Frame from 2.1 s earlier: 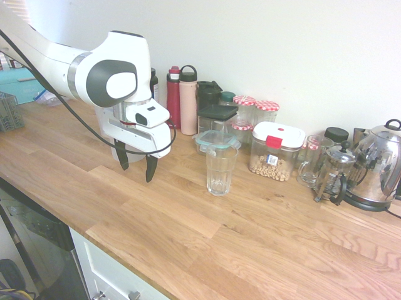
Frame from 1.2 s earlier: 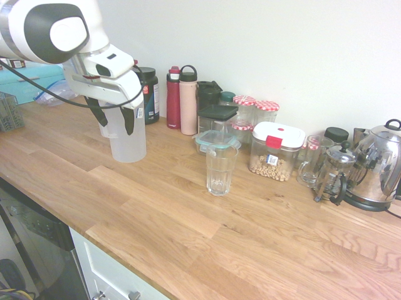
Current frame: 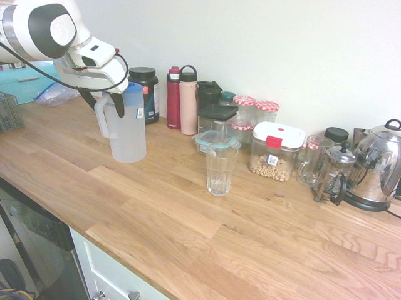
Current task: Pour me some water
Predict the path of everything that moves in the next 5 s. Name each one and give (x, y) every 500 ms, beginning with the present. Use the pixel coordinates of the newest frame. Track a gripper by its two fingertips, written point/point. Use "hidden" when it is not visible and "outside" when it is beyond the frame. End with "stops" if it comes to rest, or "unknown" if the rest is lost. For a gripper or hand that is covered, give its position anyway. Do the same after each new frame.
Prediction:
translucent pitcher with blue lid: (123, 122) (123, 122) (123, 122) (126, 118) (127, 115) (126, 133) (144, 168) (173, 169) (203, 171) (231, 175) (250, 184)
gripper: (121, 113)/(99, 108) (118, 115)/(99, 111) (115, 114)/(106, 112) (112, 114)/(110, 114) (116, 104)/(114, 104) (106, 123)/(104, 123) (131, 158)/(128, 157) (200, 187)/(196, 186) (240, 163)/(237, 163) (230, 147)/(226, 148) (256, 145)/(252, 146)

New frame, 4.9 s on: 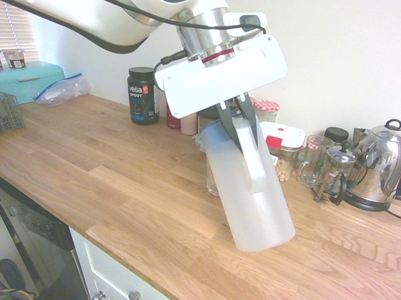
translucent pitcher with blue lid: (247, 183) (259, 185) (258, 180) (254, 174) (250, 171) (246, 168) (237, 162) (220, 152) (189, 137) (159, 122) (132, 112)
gripper: (252, 144)/(249, 145) (259, 143)/(256, 145) (257, 136)/(254, 138) (255, 127)/(252, 129) (255, 123)/(252, 125) (257, 125)/(255, 127) (250, 116)/(247, 118) (246, 122)/(242, 123) (215, 109)/(212, 109) (161, 110)/(159, 111) (130, 104)/(129, 104)

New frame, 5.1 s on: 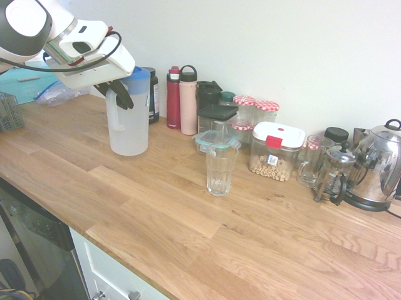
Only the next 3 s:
translucent pitcher with blue lid: (128, 111) (131, 112) (133, 117) (130, 119) stops
gripper: (128, 104)/(126, 104) (131, 102)/(129, 102) (133, 110)/(132, 110) (128, 110)/(127, 110) (131, 109)/(125, 110) (129, 109)/(115, 111) (128, 110)/(105, 110)

